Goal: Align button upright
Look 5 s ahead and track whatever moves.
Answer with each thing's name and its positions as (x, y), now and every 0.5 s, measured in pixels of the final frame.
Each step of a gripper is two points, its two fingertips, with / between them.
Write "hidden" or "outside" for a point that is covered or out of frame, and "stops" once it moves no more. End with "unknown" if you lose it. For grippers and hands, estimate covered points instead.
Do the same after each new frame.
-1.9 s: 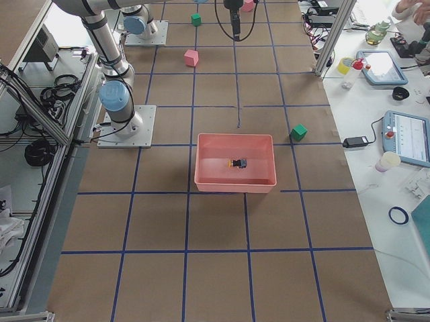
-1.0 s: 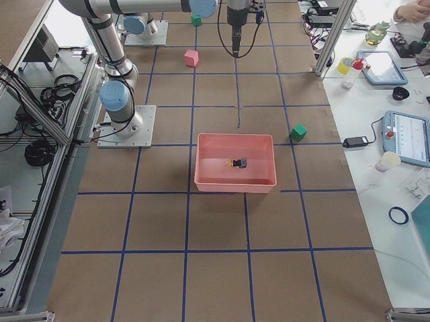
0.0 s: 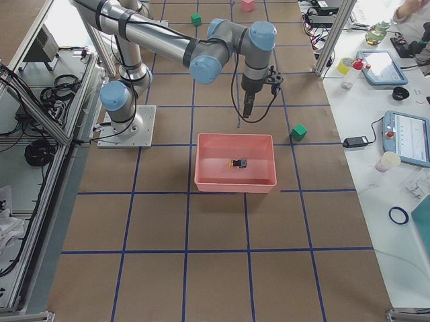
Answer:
robot's right gripper: (248, 101)/(246, 118) (247, 119)/(244, 136) (251, 134)/(246, 151) (248, 140)/(245, 157) (247, 142)/(244, 160) (249, 146)/(246, 163) (250, 148)/(248, 166) (249, 149)/(248, 166) (247, 149)/(246, 167) (243, 149)/(242, 166) (243, 151)/(242, 168)

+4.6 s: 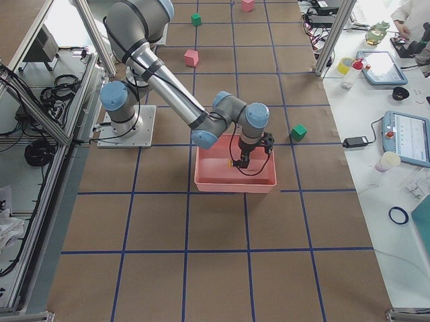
yellow-capped black push button: (238, 163) (238, 163) (238, 163) (238, 163) (238, 163) (238, 163) (238, 163) (239, 162) (241, 161) (243, 142) (248, 107)
robot's right gripper: (243, 150)/(242, 167) (243, 151)/(242, 168) (243, 152)/(243, 169) (242, 153)/(242, 170) (241, 155)/(241, 171) (243, 155)/(242, 171) (243, 155)/(242, 172) (241, 158)/(241, 171) (242, 160)/(242, 167) (251, 149)/(251, 157) (262, 103)/(264, 110)

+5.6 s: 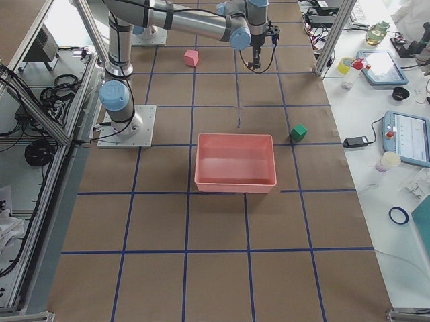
yellow-capped black push button: (253, 65) (246, 61) (243, 62) (241, 66) (240, 68) stops
robot's left gripper: outside outside outside outside outside outside outside outside (225, 5)/(229, 12) (227, 30)/(229, 38) (229, 47)/(231, 57)
robot's right gripper: (255, 62)/(255, 68) (247, 56)/(247, 61) (245, 59)/(246, 64) (244, 63)/(245, 68) (240, 65)/(242, 71) (241, 54)/(245, 65) (244, 44)/(248, 57) (242, 39)/(246, 52) stops

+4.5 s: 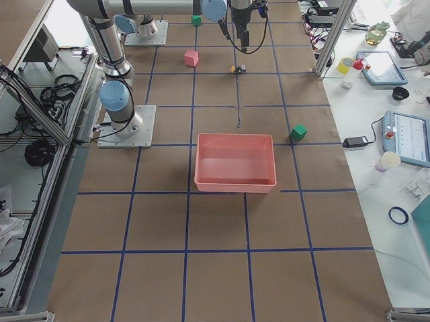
yellow-capped black push button: (239, 69) (239, 69) (239, 69) (239, 69) (239, 68) (240, 63) (241, 58) (238, 48) (238, 47) (240, 53) (242, 60)
robot's left gripper: (227, 30)/(229, 39) (229, 48)/(231, 57) (236, 59)/(237, 67) (236, 64)/(237, 73) (236, 65)/(237, 72) (237, 66)/(237, 70) (239, 59)/(239, 63) (237, 47)/(238, 50) (231, 44)/(235, 46) (237, 48)/(243, 49) (238, 58)/(244, 60)

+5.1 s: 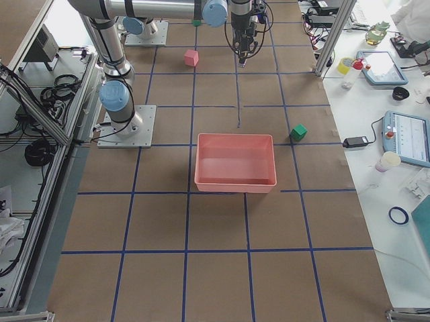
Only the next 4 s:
robot's left gripper: (238, 60)/(244, 61) (237, 64)/(243, 65) (234, 61)/(247, 64) (243, 41)/(259, 42) (243, 13)/(258, 11) outside outside outside outside

